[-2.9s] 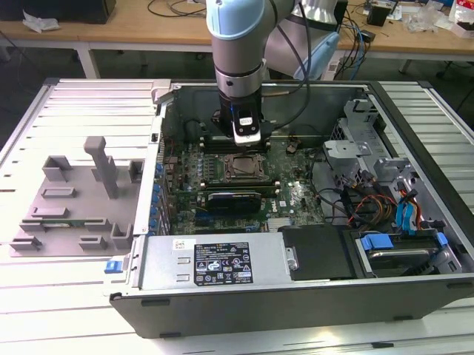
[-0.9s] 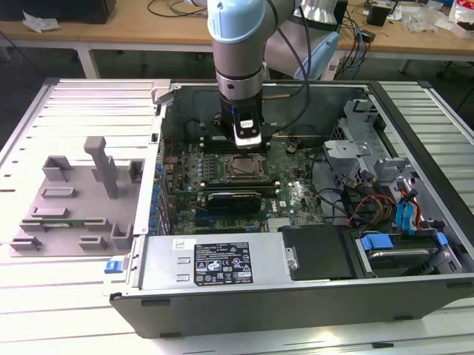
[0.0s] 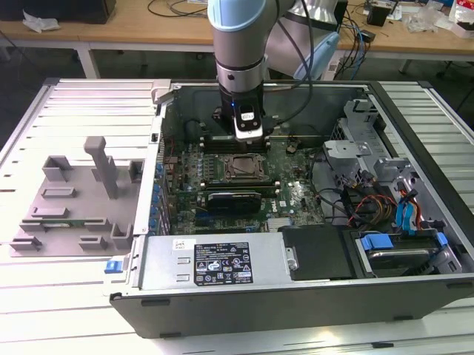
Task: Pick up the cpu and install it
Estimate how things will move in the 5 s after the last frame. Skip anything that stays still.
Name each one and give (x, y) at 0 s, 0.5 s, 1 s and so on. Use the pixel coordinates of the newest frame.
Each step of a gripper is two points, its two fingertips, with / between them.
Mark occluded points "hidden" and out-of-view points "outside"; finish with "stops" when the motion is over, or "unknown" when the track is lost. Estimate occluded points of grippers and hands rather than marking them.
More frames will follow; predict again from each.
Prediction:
gripper: (246, 148)/(245, 148) (246, 149)/(245, 149) (246, 151)/(246, 151) (246, 154)/(246, 154) (247, 155)/(246, 155) (246, 160)/(246, 160) stops

